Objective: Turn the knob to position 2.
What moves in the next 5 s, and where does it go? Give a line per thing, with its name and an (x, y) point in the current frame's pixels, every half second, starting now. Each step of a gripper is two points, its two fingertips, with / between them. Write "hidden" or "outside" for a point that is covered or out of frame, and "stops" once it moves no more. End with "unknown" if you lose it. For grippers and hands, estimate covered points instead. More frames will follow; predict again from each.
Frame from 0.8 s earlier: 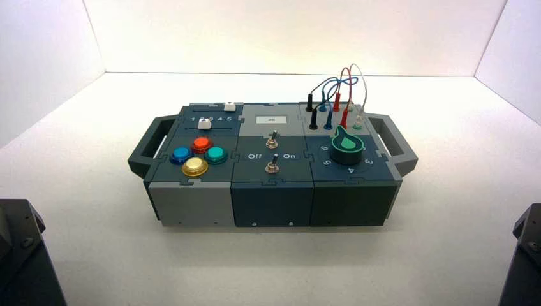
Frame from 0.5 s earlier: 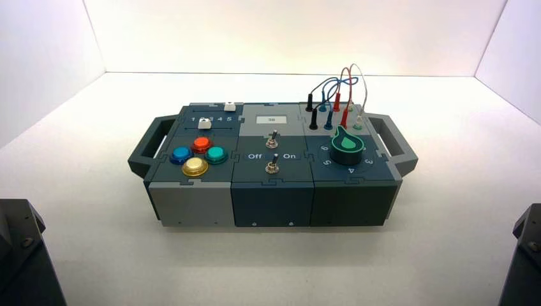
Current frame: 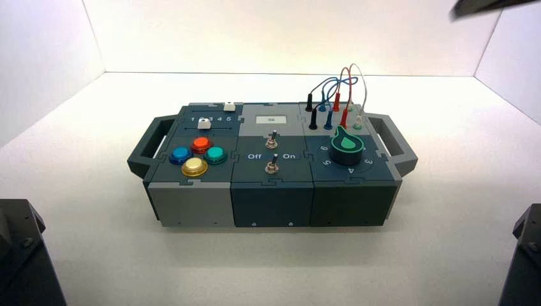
robot's right gripper: (466, 5)/(466, 6) (425, 32)/(425, 32) (391, 63)/(392, 63) (365, 90)/(365, 90) (342, 103)/(343, 103) (334, 119)/(334, 119) (328, 121)/(329, 121) (329, 123)/(330, 123) (336, 121)/(337, 121) (340, 123)/(340, 123) (342, 122)/(343, 121)

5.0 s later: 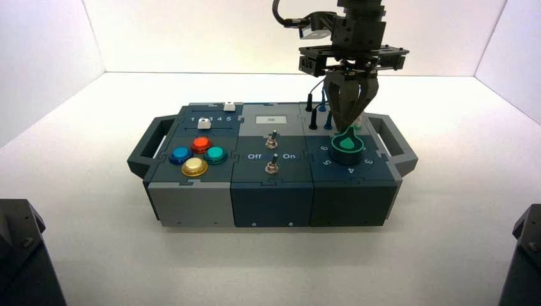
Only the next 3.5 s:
robot's right gripper: (342, 122)/(343, 121) (346, 126)/(347, 126) (353, 127)/(353, 127) (359, 124)/(359, 124) (362, 127)/(362, 127) (364, 129)/(364, 129) (366, 132)/(366, 132) (363, 114)/(363, 114)

